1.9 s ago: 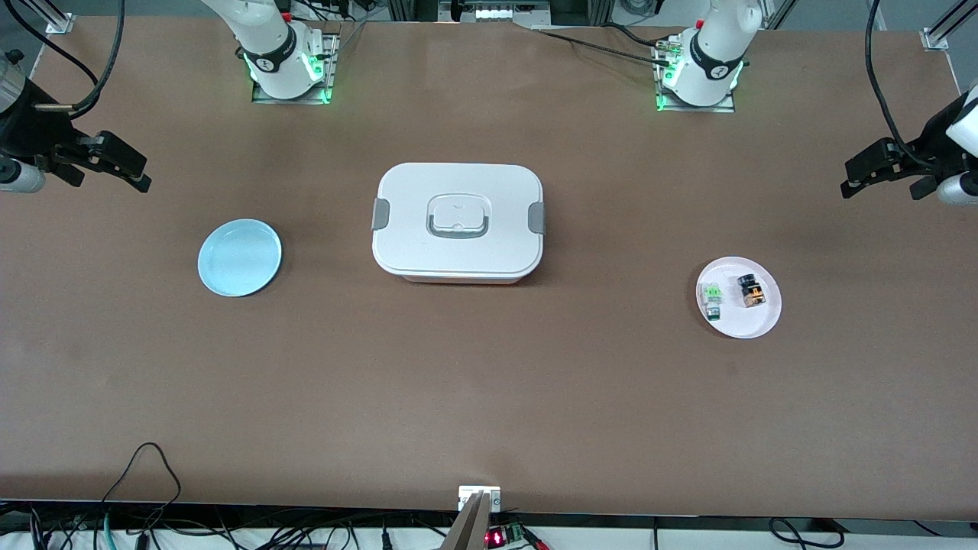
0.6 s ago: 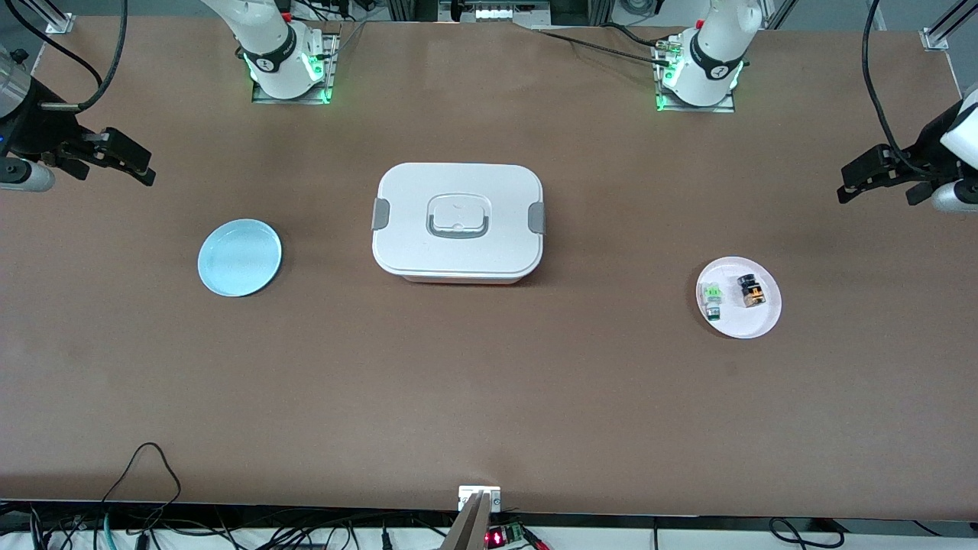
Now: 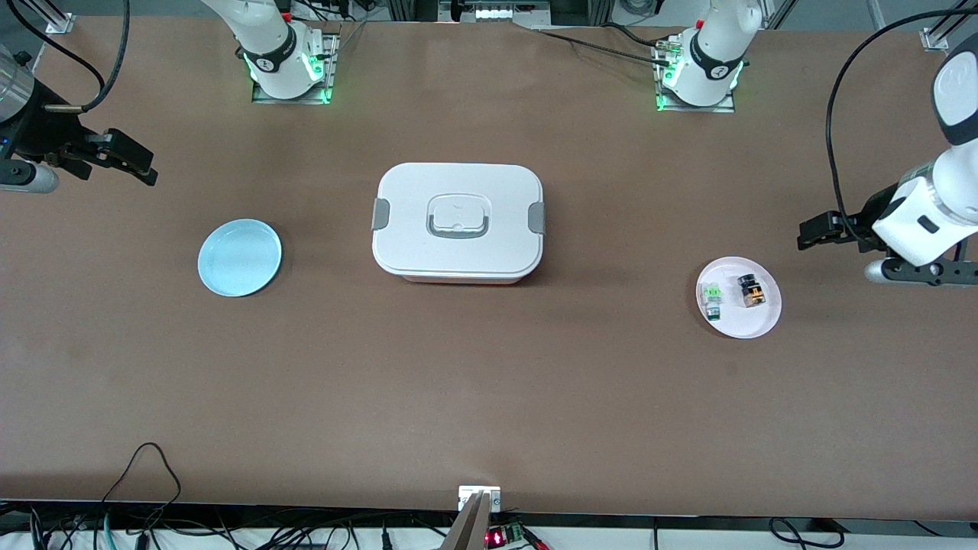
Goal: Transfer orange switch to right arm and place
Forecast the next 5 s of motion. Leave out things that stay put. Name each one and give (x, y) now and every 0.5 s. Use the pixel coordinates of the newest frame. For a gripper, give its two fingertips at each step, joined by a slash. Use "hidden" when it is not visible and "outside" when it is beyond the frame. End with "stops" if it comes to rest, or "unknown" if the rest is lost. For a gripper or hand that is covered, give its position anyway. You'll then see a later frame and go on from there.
orange and black switch: (750, 290) (750, 290) (750, 290) (750, 290) (750, 290) (750, 290) (733, 289) (655, 271) (558, 226) (462, 173) (417, 151)
robot's left gripper: (801, 244)/(857, 247) (787, 258)/(836, 278) (766, 282)/(800, 311) (752, 282)/(776, 315) (742, 271)/(764, 304) (739, 273)/(760, 306) (733, 282)/(752, 311) (649, 256)/(664, 291) (521, 187)/(525, 232) (441, 135)/(446, 189) (409, 116)/(416, 172)
robot's right gripper: (88, 172)/(149, 178) (88, 172)/(149, 178) (88, 172)/(149, 178) (88, 172)/(149, 178) (88, 174)/(149, 179) (88, 174)/(149, 180) (89, 179)/(150, 184) (92, 181)/(153, 186) (161, 156)/(204, 153) (210, 138)/(212, 126) (250, 162)/(226, 151)

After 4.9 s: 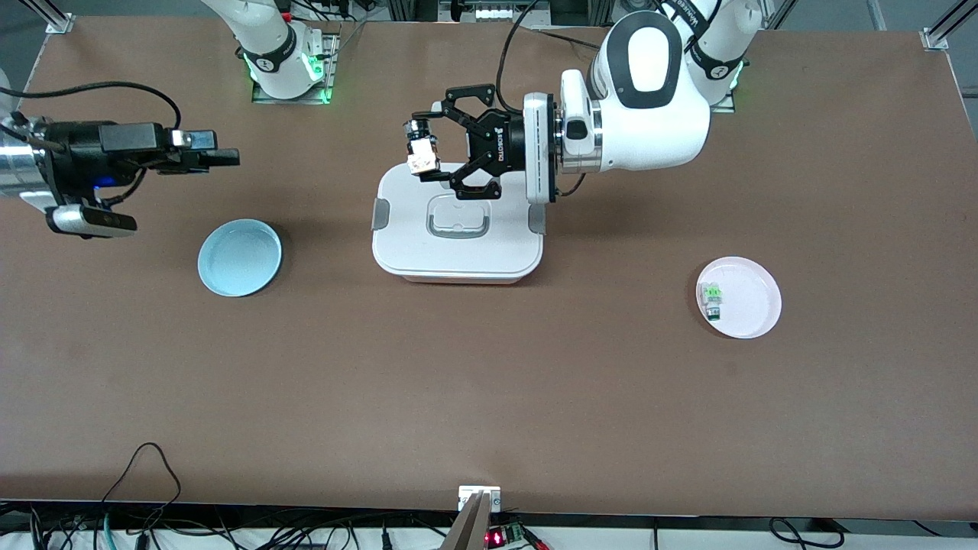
orange and black switch: (420, 151) (410, 149) (397, 145) (391, 144) (391, 145) (389, 148) (385, 153) (373, 158) (323, 180) (274, 203) (245, 231)
robot's left gripper: (412, 119)/(419, 174) (401, 114)/(410, 171) (385, 112)/(395, 169) (378, 112)/(388, 169) (378, 113)/(389, 169) (377, 114)/(388, 170) (377, 111)/(389, 171) (421, 144)/(439, 214) (594, 260)/(617, 318) (775, 271)/(800, 328) (809, 270)/(852, 305)
robot's right gripper: (239, 153)/(220, 138) (310, 164)/(288, 161) (376, 154)/(359, 153) (406, 138)/(388, 140) (411, 135)/(397, 141) (407, 138)/(400, 143) (407, 137)/(400, 142) (389, 143)/(384, 146) (342, 167)/(348, 159) (262, 203)/(273, 190) (236, 241)/(243, 225)

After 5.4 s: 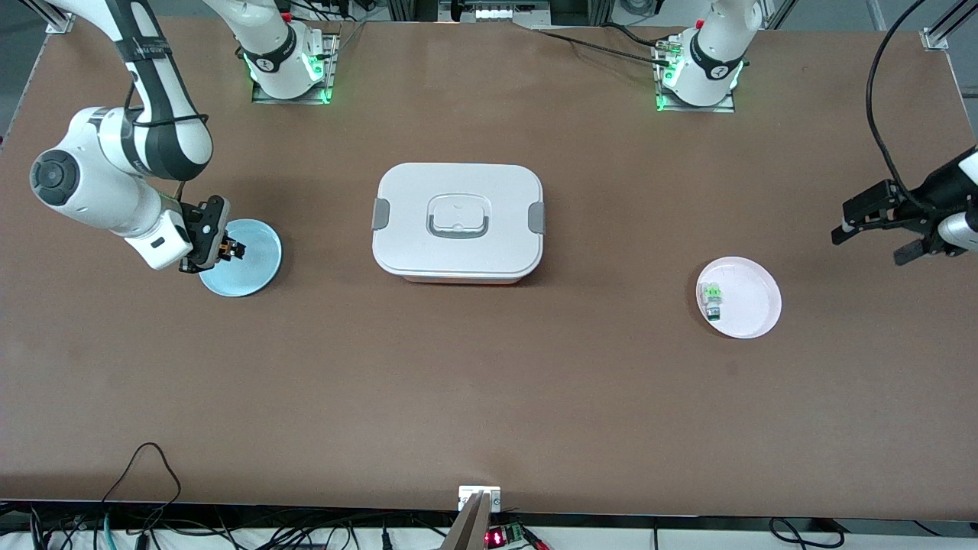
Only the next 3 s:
robot's left gripper: (835, 239)/(892, 258) (839, 215)/(900, 222) (839, 215)/(901, 217) (840, 215)/(902, 217) (835, 216)/(897, 218) (832, 216)/(895, 218) (845, 221)/(908, 221)
robot's right gripper: (222, 255)/(226, 240) (231, 258)/(235, 245) (235, 264)/(240, 247) (221, 277)/(235, 239) (193, 271)/(223, 235) (162, 233)/(211, 211) (123, 178)/(183, 176)

